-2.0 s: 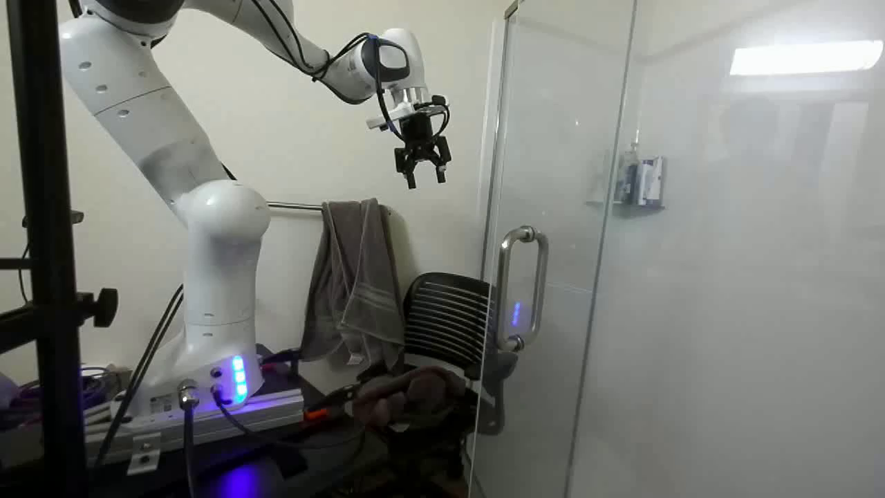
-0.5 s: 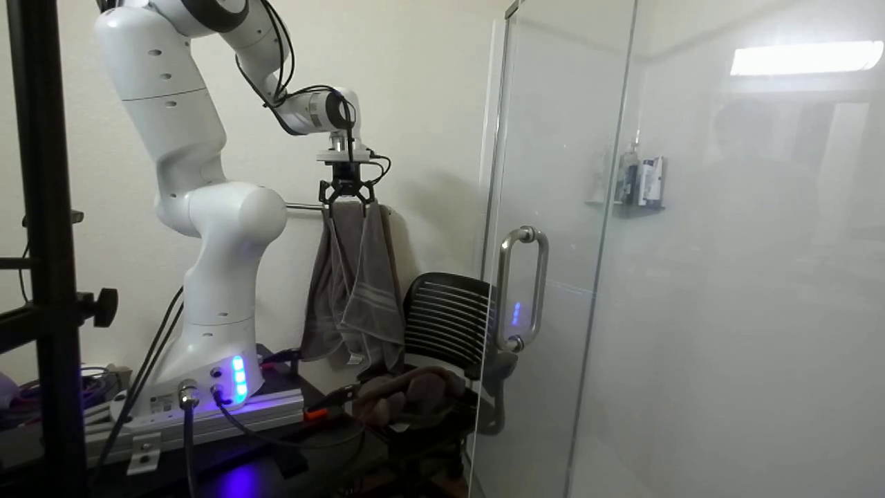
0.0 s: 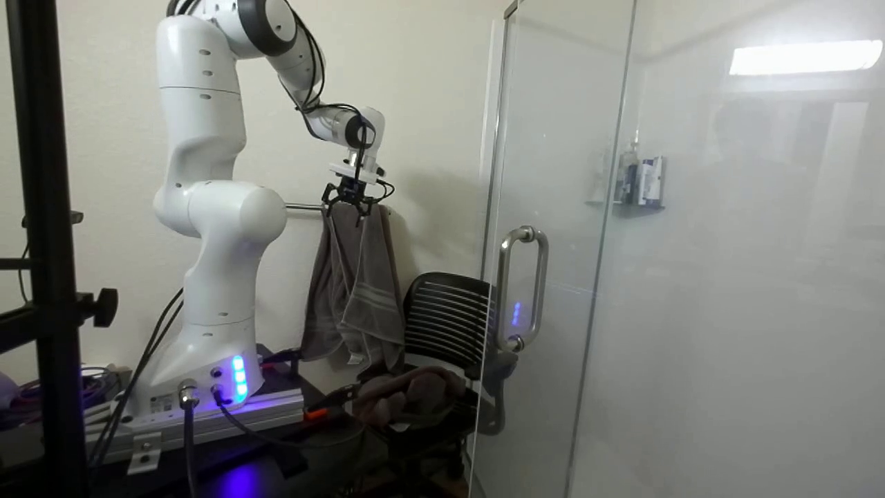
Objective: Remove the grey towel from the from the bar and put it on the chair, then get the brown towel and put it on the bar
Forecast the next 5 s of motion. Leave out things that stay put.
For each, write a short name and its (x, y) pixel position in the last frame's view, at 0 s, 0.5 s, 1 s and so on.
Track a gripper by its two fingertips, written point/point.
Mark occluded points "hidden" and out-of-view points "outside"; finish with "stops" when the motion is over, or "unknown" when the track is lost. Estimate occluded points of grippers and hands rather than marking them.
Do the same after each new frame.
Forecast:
grey towel: (354, 290) (354, 290) (354, 290) (354, 291) (355, 293) (356, 293) (357, 272) (361, 235) (371, 188) (348, 257) (340, 279)
gripper: (357, 226)/(330, 218) (364, 218)/(340, 207) (371, 223)/(349, 213) (375, 227)/(356, 219) (373, 225)/(365, 222) (375, 223)/(372, 222) (378, 196)/(375, 194) (385, 145)/(381, 143) (401, 89)/(398, 87) outside (458, 10)/(453, 2)

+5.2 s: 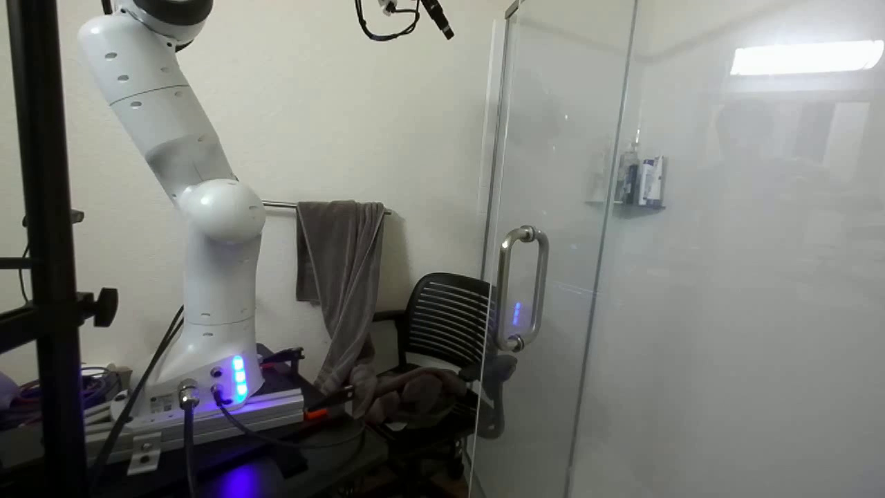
gripper: (453, 37)/(446, 26) (421, 131)/(415, 116) (372, 189)/(363, 174) (366, 212)/(352, 198) (374, 215)/(356, 204) (370, 195)/(356, 188) (384, 209)/(380, 206) (386, 233)/(386, 233) (376, 227)/(370, 222) (390, 223)/(371, 214) (384, 223)/(363, 214)

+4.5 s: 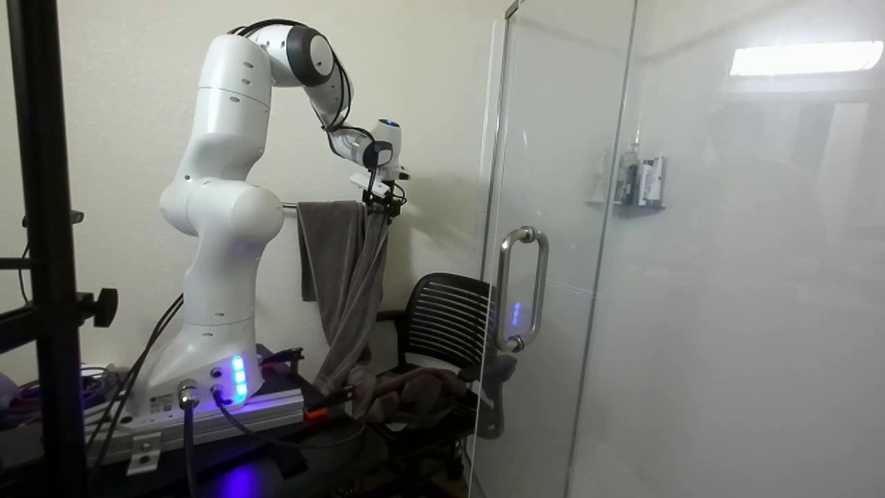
grey towel: (344, 282) (344, 282) (344, 282) (344, 282) (344, 283) (349, 276) (359, 247) (366, 199) (373, 149) (392, 166) (423, 249)
gripper: (389, 223)/(371, 215) (384, 223)/(363, 214) (386, 225)/(366, 218) (382, 238)/(369, 233) (380, 235)/(377, 233) (388, 204)/(385, 202) (386, 145)/(384, 143) (389, 85)/(386, 83) (392, 14)/(390, 11) outside (441, 116)/(441, 113)

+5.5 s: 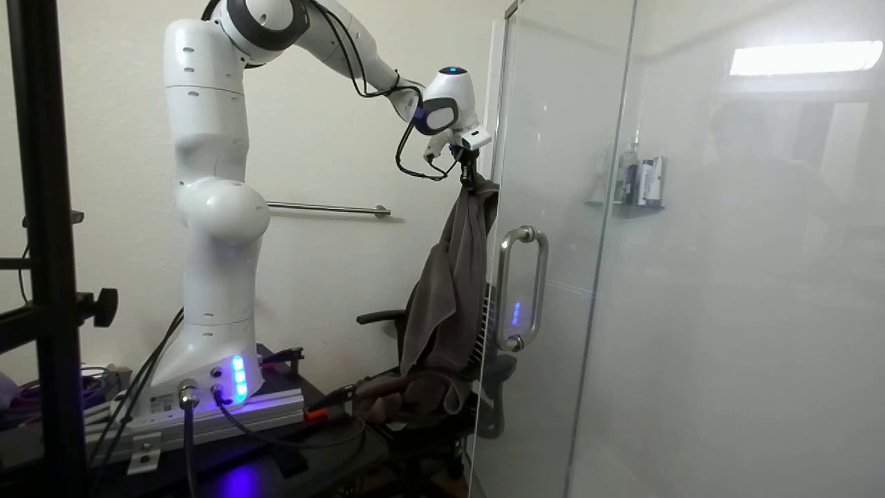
grey towel: (448, 300) (448, 328) (448, 359) (448, 396) stops
gripper: (473, 195)/(473, 193) (464, 239)/(464, 237) (481, 251)/(484, 246) (481, 251)/(485, 244) (441, 275)/(447, 268) (418, 288)/(419, 286) (419, 288)/(419, 287) (389, 329)/(389, 327) (381, 338)/(382, 337) (376, 351)/(383, 343) (374, 374)/(383, 364)

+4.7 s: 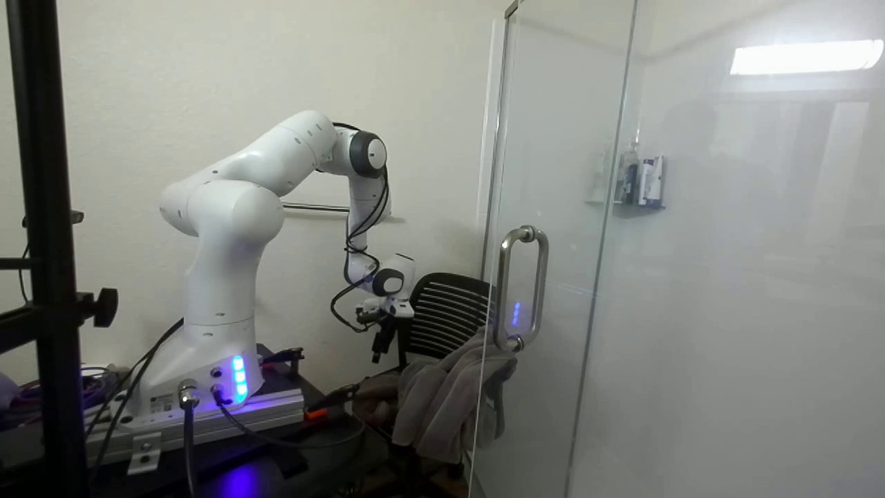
brown towel: (408, 397) (408, 397) (408, 397) (408, 397) (406, 391) (403, 384) (400, 376) (378, 350) (357, 324) (310, 310) hidden
gripper: (376, 361)/(383, 352) (375, 374)/(383, 364) (380, 379)/(389, 368) (382, 387)/(390, 376) (386, 388)/(390, 382) (390, 370)/(391, 369) (398, 336)/(398, 335) (392, 301)/(392, 300) (364, 264)/(364, 263) (296, 245)/(296, 245) (281, 253)/(280, 253)

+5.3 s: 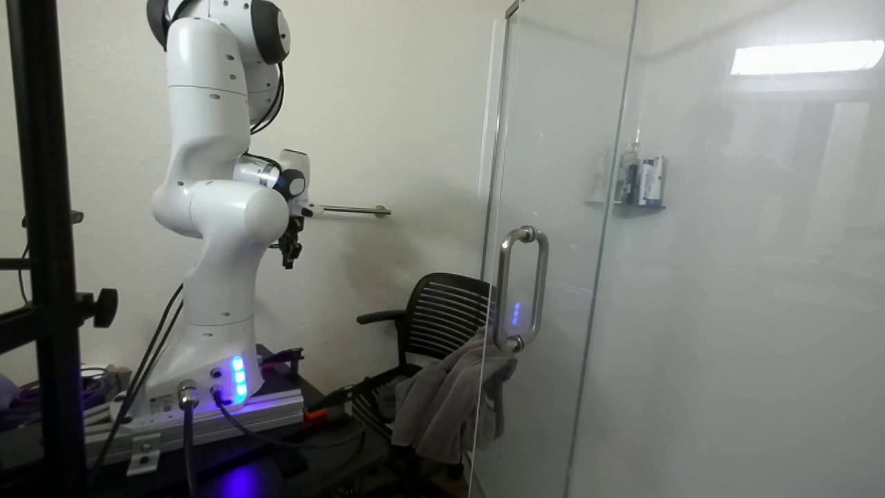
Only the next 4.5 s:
gripper: (290, 266)/(287, 264) (313, 252)/(308, 242) (339, 215)/(338, 198) (354, 200)/(354, 182) (400, 170)/(405, 146) (409, 131)/(415, 100) (398, 104)/(402, 69) (429, 71)/(433, 27) (463, 48)/outside (487, 68)/(498, 14)

